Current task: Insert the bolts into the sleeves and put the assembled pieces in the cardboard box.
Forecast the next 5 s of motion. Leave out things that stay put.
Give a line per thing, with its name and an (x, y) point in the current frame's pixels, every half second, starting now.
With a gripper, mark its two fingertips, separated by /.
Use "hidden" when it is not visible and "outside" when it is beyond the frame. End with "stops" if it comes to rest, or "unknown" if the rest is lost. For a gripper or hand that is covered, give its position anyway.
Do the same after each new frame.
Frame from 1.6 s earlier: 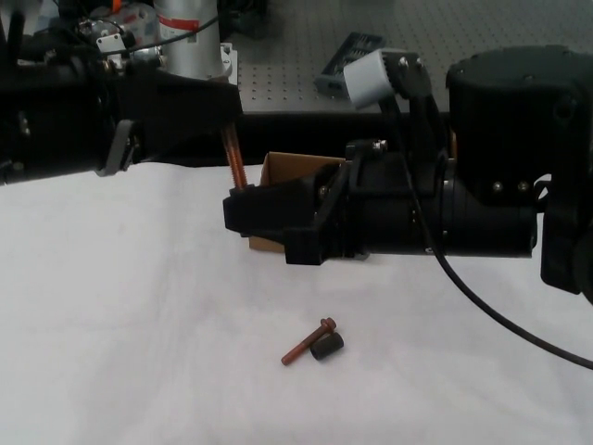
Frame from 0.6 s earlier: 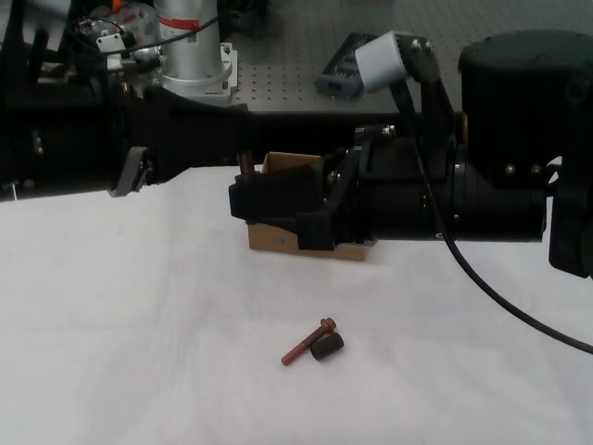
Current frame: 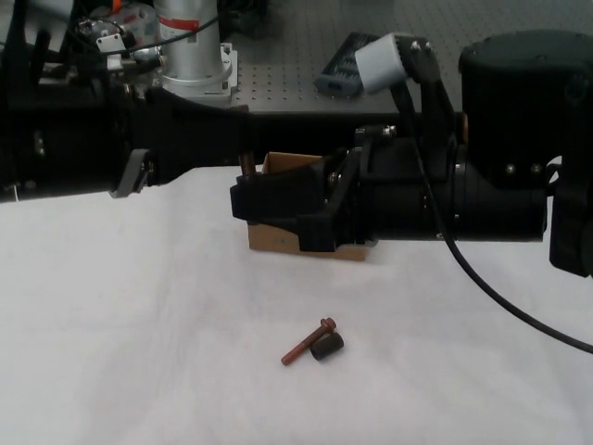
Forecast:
copper bolt: (247, 162) (246, 161) (244, 161) (238, 155) (235, 152) (234, 145) (232, 137) (245, 149) (268, 172) (294, 186) (335, 167)
black sleeve: (250, 193) (249, 192) (248, 192) (242, 186) (239, 184) (237, 175) (236, 167) (247, 168) (266, 171) (290, 170) (332, 153)
left gripper: (252, 132)/(247, 124) (255, 130)/(247, 123) (258, 129)/(247, 123) (255, 121)/(243, 117) (252, 118)/(241, 116) (251, 110)/(240, 108) (250, 100)/(238, 99) (240, 91)/(225, 93) (225, 81)/(204, 88) (190, 89)/(168, 97) (77, 170)/(69, 164)
right gripper: (232, 203)/(244, 197) (230, 203)/(243, 196) (229, 202)/(241, 196) (224, 197)/(237, 191) (221, 195)/(234, 188) (219, 186)/(232, 180) (217, 178)/(230, 172) (228, 177)/(241, 172) (247, 179)/(259, 173) (271, 176)/(283, 171) (318, 159)/(328, 153)

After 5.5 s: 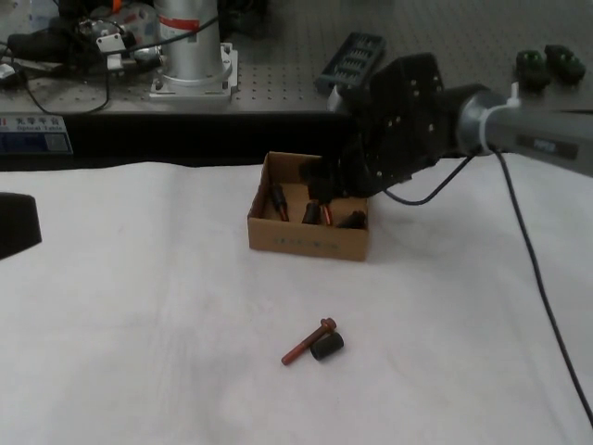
copper bolt: (323, 197) (324, 207) (325, 212) stops
black sleeve: (321, 190) (322, 201) (323, 207) stops
copper bolt with black sleeve: (310, 219) (304, 219) stops
left gripper: (39, 222)/(33, 213) (39, 227)/(33, 217) (29, 228)/(23, 220) (21, 271)/(15, 266) (39, 347)/(33, 344) (50, 369)/(45, 365) (44, 364)/(39, 361) (37, 355)/(31, 351) (36, 350)/(30, 347) stops
right gripper: (309, 194)/(320, 186) (309, 200)/(320, 189) (322, 177)/(332, 160) (373, 222)/(370, 202) (447, 360)/(448, 337) (428, 388)/(469, 368) (332, 358)/(364, 363) (313, 331)/(338, 352) (319, 325)/(344, 346) (312, 335)/(337, 355) (308, 345)/(333, 364)

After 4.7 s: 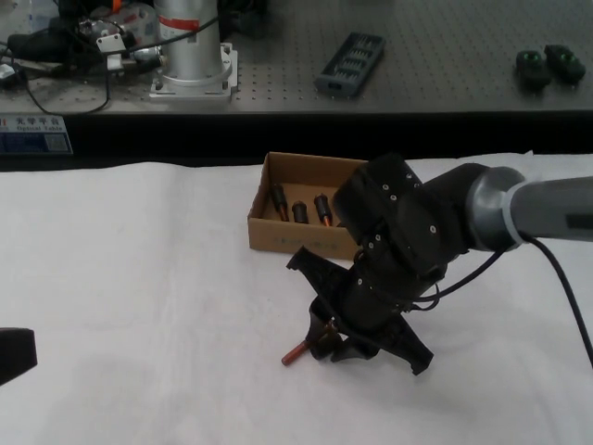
black sleeve: (327, 346) (329, 348) (331, 351) (335, 353) (340, 349) (374, 332) (420, 323) (458, 323) (497, 323) (512, 323) (512, 323)
left gripper: (35, 350)/(30, 346) (35, 350)/(30, 346) (35, 350)/(30, 346) (35, 350)/(30, 346) (35, 350)/(30, 346) (60, 355)/(46, 347) (125, 353)/(104, 342) (204, 344)/(180, 334) (283, 335)/(257, 325) (319, 339)/(296, 329) (322, 340)/(300, 330)
right gripper: (307, 341)/(332, 361) (309, 347)/(334, 366) (312, 353)/(337, 372) (317, 355)/(340, 373) (324, 350)/(344, 364) (360, 338)/(375, 349) (405, 334)/(417, 339) (442, 337)/(454, 336) (478, 340)/(491, 333) (493, 341)/(506, 332) (493, 341)/(506, 332)

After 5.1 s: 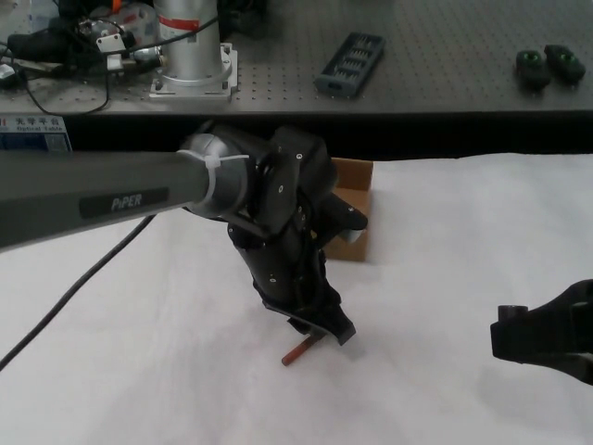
copper bolt: (310, 341) (310, 341) (298, 346) (287, 246) (270, 113) (246, 115) (199, 141) (196, 176) (208, 192) (232, 195) (241, 195)
black sleeve: (512, 323) (512, 323) (512, 323) (507, 317) (406, 265) (324, 223) (274, 226) (256, 260) (249, 278) (248, 286) (246, 284)
left gripper: (322, 339)/(300, 330) (322, 349)/(301, 337) (307, 353)/(296, 342) (302, 251)/(292, 241) (288, 102)/(278, 91) (261, 98)/(247, 95) (207, 124)/(199, 124) (209, 161)/(203, 157) (224, 177)/(219, 173) (247, 181)/(242, 176) (256, 180)/(251, 175)
right gripper: (493, 341)/(506, 332) (493, 341)/(506, 332) (493, 341)/(506, 332) (489, 337)/(501, 327) (388, 285)/(400, 275) (306, 238)/(317, 231) (260, 242)/(269, 235) (243, 280)/(251, 270) (236, 301)/(243, 290) (236, 310)/(243, 298) (233, 307)/(241, 296)

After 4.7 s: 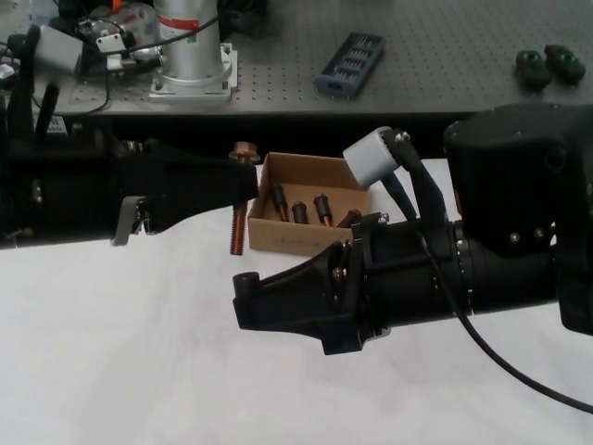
copper bolt: (241, 197) (240, 193) (240, 190) (239, 187) (239, 184) (240, 178) (249, 195) (252, 184) (285, 181) (318, 179) (337, 183)
black sleeve: (247, 289) (245, 280) (242, 271) (239, 261) (240, 248) (241, 225) (250, 221) (253, 209) (285, 190) (318, 172) (337, 167)
left gripper: (257, 183)/(251, 177) (256, 179)/(250, 174) (255, 175)/(250, 170) (254, 172)/(249, 167) (254, 168)/(250, 163) (255, 162)/(250, 158) (264, 184)/(258, 178) (268, 171)/(261, 165) (210, 194)/(202, 189) (152, 218)/(143, 214) (105, 245)/(95, 241)
right gripper: (235, 313)/(243, 301) (232, 303)/(240, 292) (229, 293)/(237, 282) (225, 283)/(233, 273) (226, 268)/(234, 258) (227, 243)/(235, 235) (236, 239)/(245, 231) (241, 227)/(248, 219) (273, 206)/(281, 198) (306, 186)/(314, 178) (325, 176)/(334, 168)

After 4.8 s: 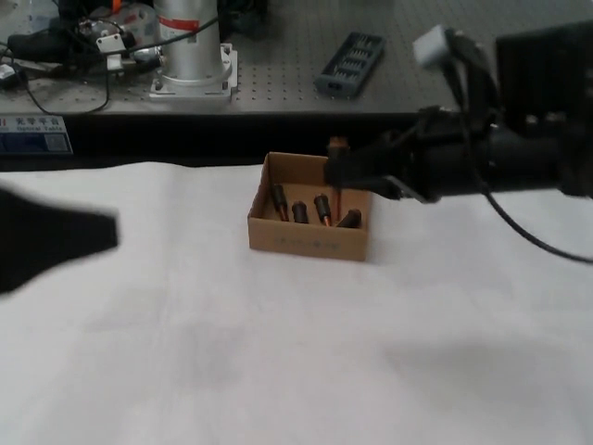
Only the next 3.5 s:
copper bolt: (337, 178) (337, 190) (337, 202) (337, 210) stops
black sleeve: (337, 160) (338, 177) (338, 194) (338, 204) stops
left gripper: (118, 232)/(107, 228) (86, 266)/(78, 262) (55, 300)/(48, 295) (36, 331)/(29, 326) (35, 356)/(29, 352) (69, 421)/(50, 418) outside outside
right gripper: (325, 173)/(334, 166) (326, 181)/(335, 171) (327, 188)/(337, 175) (338, 193)/(343, 176) (365, 196)/(356, 172) (437, 303)/(422, 275) outside outside

